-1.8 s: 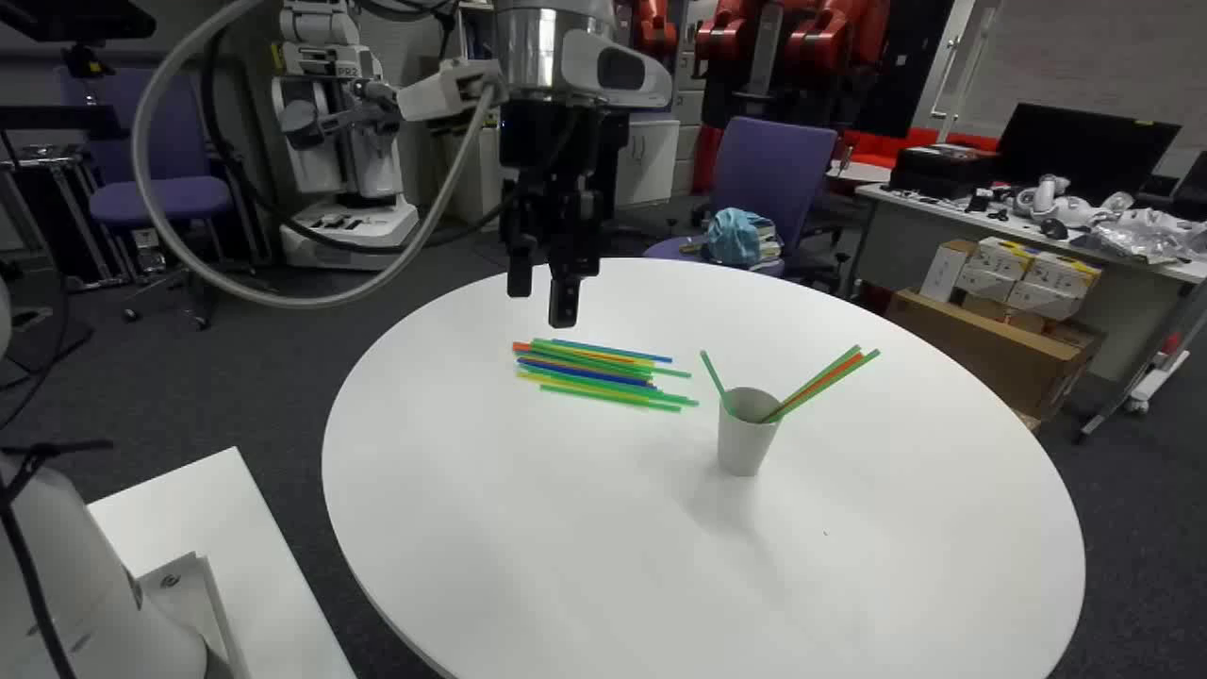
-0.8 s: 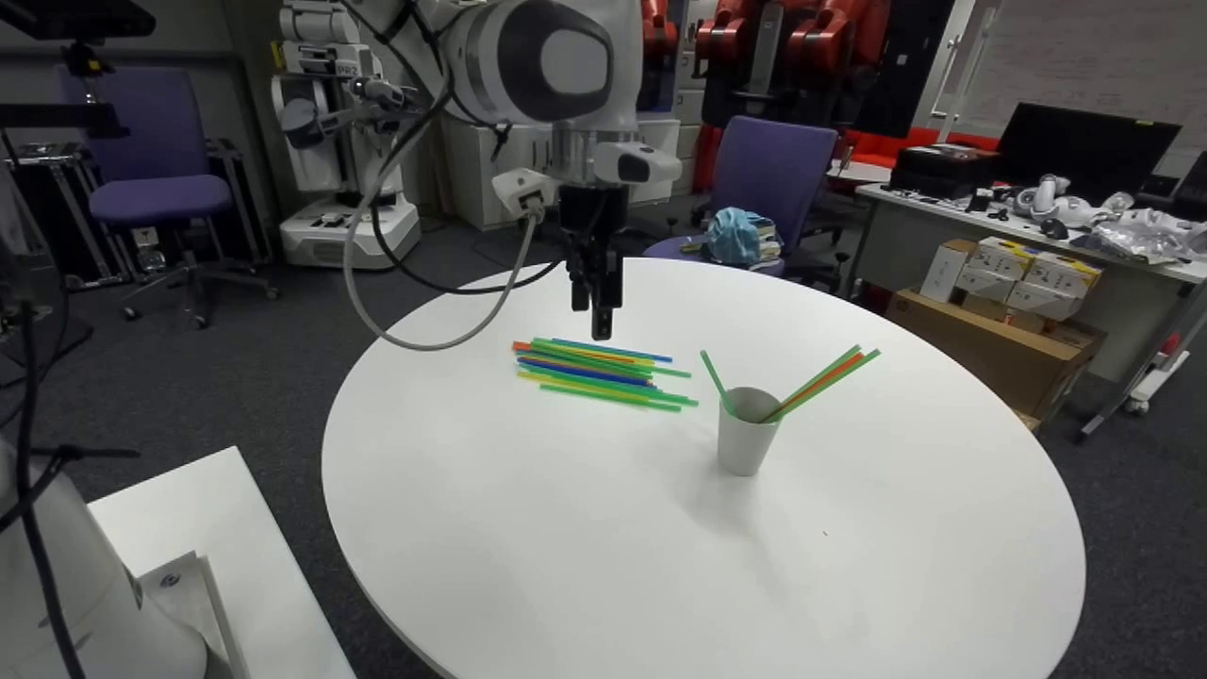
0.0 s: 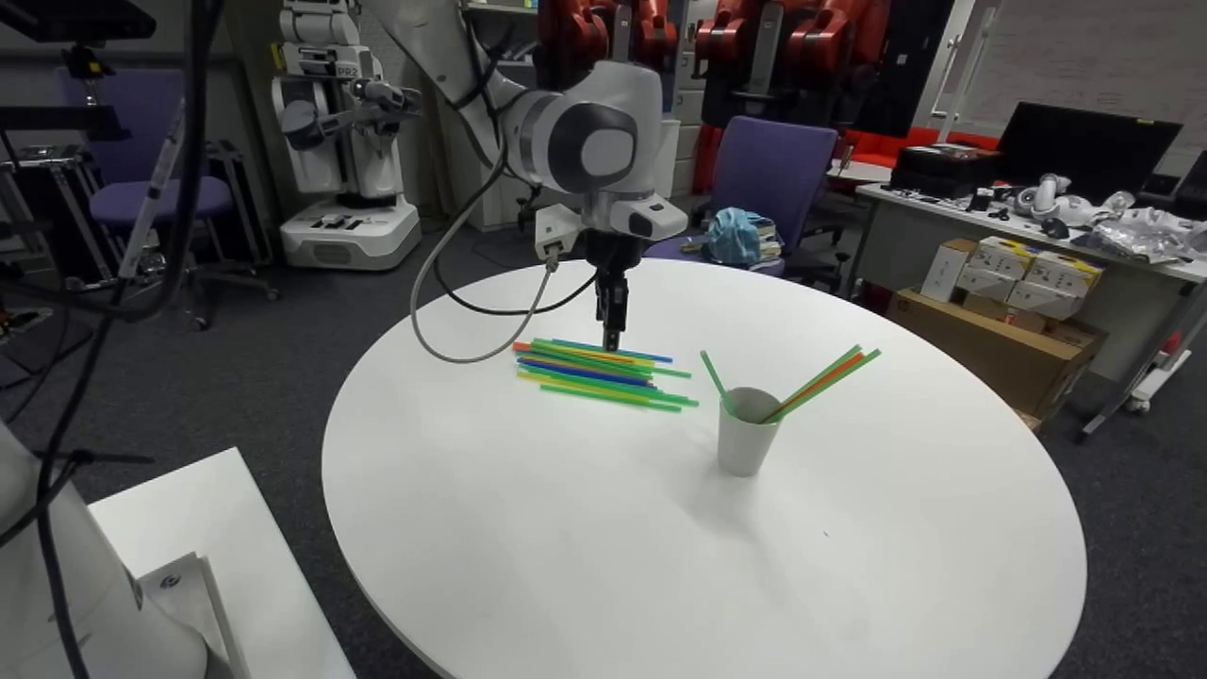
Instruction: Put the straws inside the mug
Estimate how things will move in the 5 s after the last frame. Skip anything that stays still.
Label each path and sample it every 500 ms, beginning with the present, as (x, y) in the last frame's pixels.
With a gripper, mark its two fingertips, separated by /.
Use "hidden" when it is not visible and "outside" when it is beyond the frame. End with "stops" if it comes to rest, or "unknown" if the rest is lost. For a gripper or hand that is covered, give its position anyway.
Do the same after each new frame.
gripper: (612, 352)/(605, 322) (619, 359)/(614, 328) (625, 385)/(637, 354) (629, 390)/(641, 359) (627, 403)/(637, 373) (626, 411)/(635, 381) (626, 416)/(635, 386) (628, 412)/(632, 399) (632, 404)/(632, 404) (634, 399)/(635, 399) (640, 387)/(641, 382)

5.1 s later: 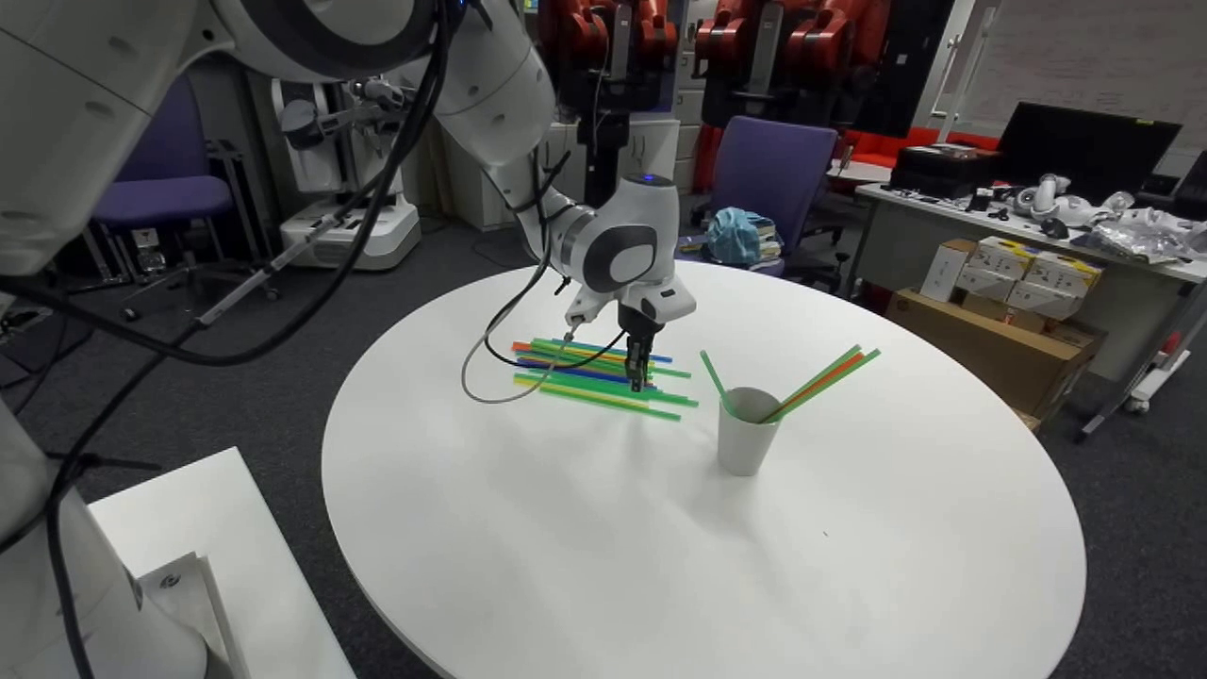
gripper: (638, 390)/(641, 380) (637, 404)/(645, 376) (632, 413)/(641, 382) (629, 424)/(638, 395) (632, 419)/(636, 409) (632, 418)/(635, 411) (636, 417)/(639, 407) (641, 414)/(643, 409) (646, 426)/(654, 402) (652, 434)/(660, 409) (655, 430)/(657, 424)

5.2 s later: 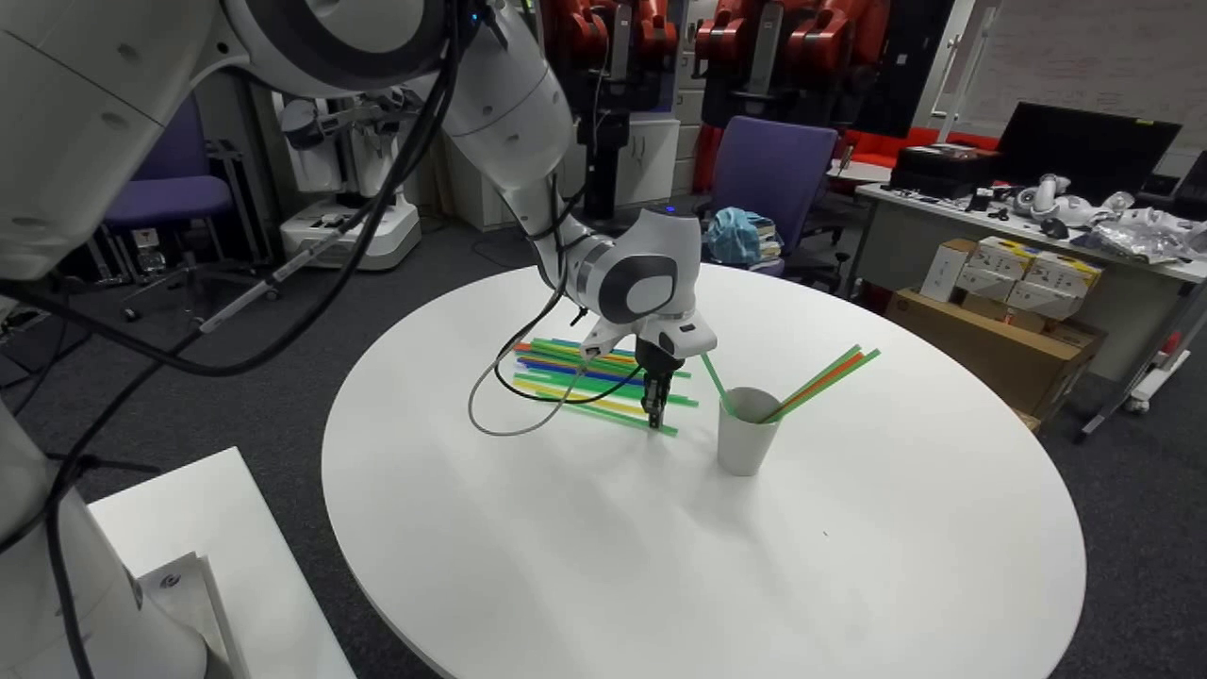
green straw: (609, 415) (616, 405) (655, 356) (727, 318) (768, 302) (794, 298) (786, 316) (779, 334) (786, 324) (793, 326) (785, 351)
green straw: (726, 404) (726, 404) (726, 404) (726, 404) (726, 404) (725, 401) (720, 392) (716, 384) stops
gripper: (656, 426)/(656, 426) (663, 421)/(664, 421) (707, 349)/(707, 349) (782, 291)/(782, 291) (835, 236)/(835, 236) (818, 252)/(818, 251) (803, 297)/(803, 296) (810, 295)/(810, 295) (820, 271)/(820, 270) (829, 276)/(829, 276) (819, 300)/(819, 300)

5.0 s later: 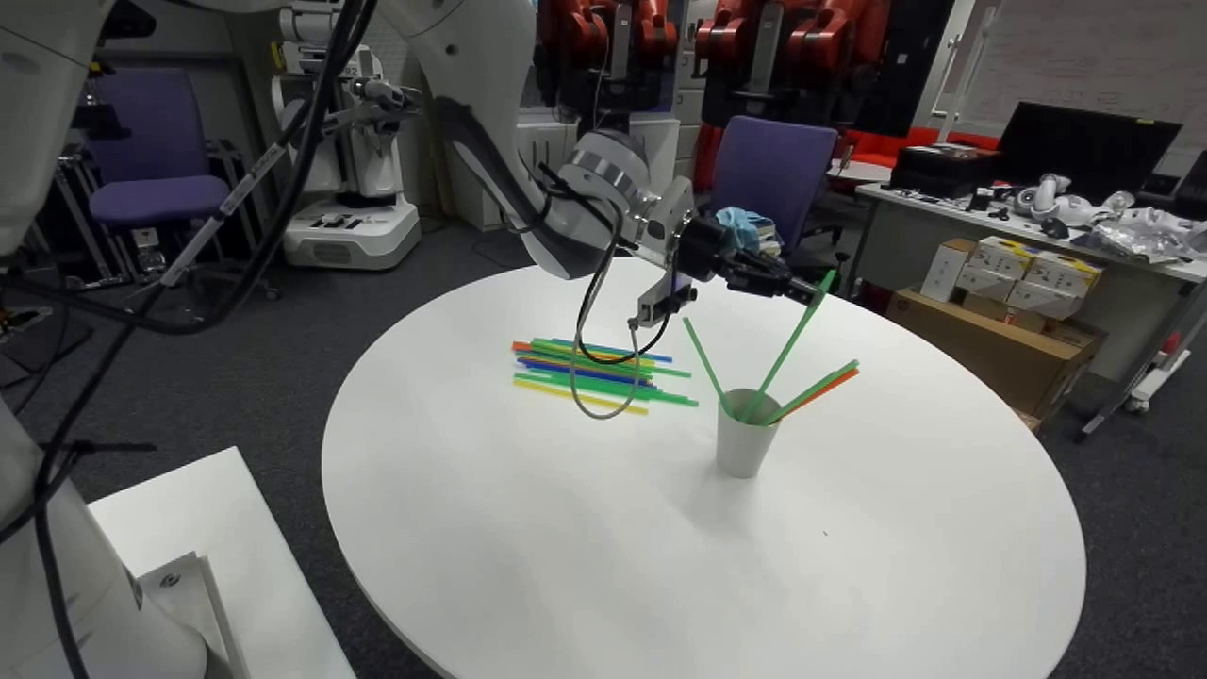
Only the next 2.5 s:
green straw: (785, 351) (787, 370) (789, 390) stops
gripper: (819, 300)/(819, 300) (809, 304)/(809, 304) (783, 337)/(787, 328) (751, 337)/(758, 311) (722, 303)/(727, 266) (680, 317)/(687, 275)

